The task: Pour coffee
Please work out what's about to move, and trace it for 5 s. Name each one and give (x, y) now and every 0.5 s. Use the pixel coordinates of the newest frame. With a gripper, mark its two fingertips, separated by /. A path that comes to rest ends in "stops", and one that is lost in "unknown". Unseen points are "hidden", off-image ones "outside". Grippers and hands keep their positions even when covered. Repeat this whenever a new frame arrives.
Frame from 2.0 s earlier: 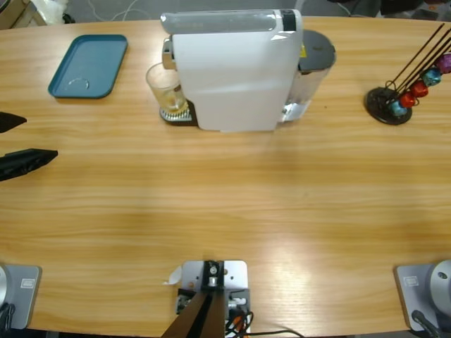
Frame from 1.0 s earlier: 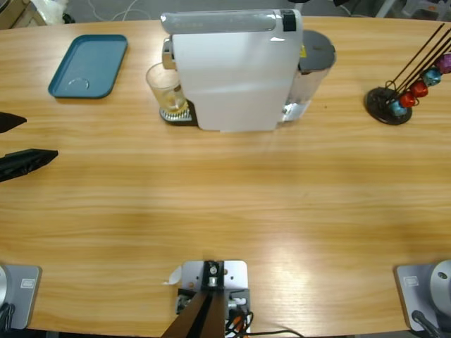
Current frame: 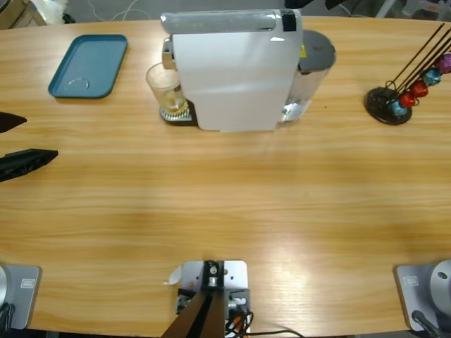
left gripper: (58, 152)/(27, 120) (58, 152)/(27, 120) (58, 152)/(27, 120) (58, 151)/(27, 120) (60, 151)/(29, 118) (63, 151)/(32, 119) (66, 151)/(35, 121) (67, 152)/(36, 122) (68, 152)/(37, 122) (72, 154)/(41, 124) (77, 156)/(46, 126)
right gripper: outside outside outside outside (350, 176)/(381, 117) (340, 178)/(372, 122) (327, 180)/(360, 129) (322, 185)/(354, 133) (319, 189)/(349, 137) (318, 191)/(347, 139) (318, 192)/(346, 140)

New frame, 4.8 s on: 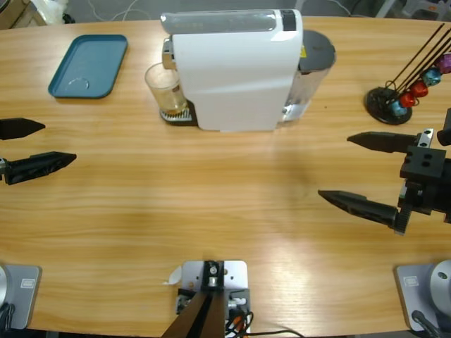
left gripper: (77, 156)/(46, 126) (77, 156)/(46, 126) (77, 156)/(46, 126) (77, 156)/(46, 126) (77, 157)/(47, 127) (77, 162)/(51, 132) (78, 161)/(54, 131) (88, 147)/(61, 115) (99, 133)/(67, 100) (141, 110)/(111, 80) (167, 91)/(140, 66)
right gripper: (318, 192)/(347, 139) (317, 193)/(346, 140) (317, 194)/(345, 141) (317, 194)/(345, 141) (316, 194)/(345, 141) (316, 194)/(345, 141) (316, 195)/(344, 142) (316, 196)/(344, 142) (316, 197)/(343, 143) (315, 200)/(342, 145) (315, 201)/(341, 146)

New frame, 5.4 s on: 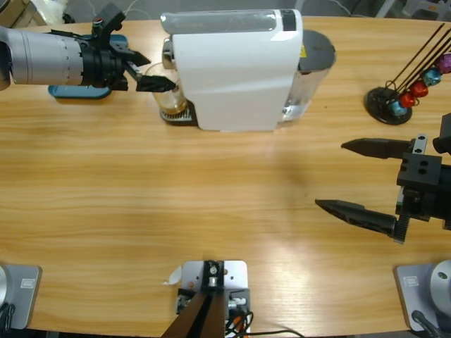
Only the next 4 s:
clear glass cup: (166, 89) (166, 89) (166, 87) (156, 80) (128, 66) (86, 55) (84, 63) (87, 66) (89, 67)
left gripper: (176, 85)/(151, 62) (182, 89)/(161, 66) (183, 91)/(166, 73) (175, 83)/(155, 66) (147, 66)/(126, 54) (103, 50)/(84, 43) (99, 56)/(81, 49) (80, 72)/(58, 62) (55, 89)/(28, 76)

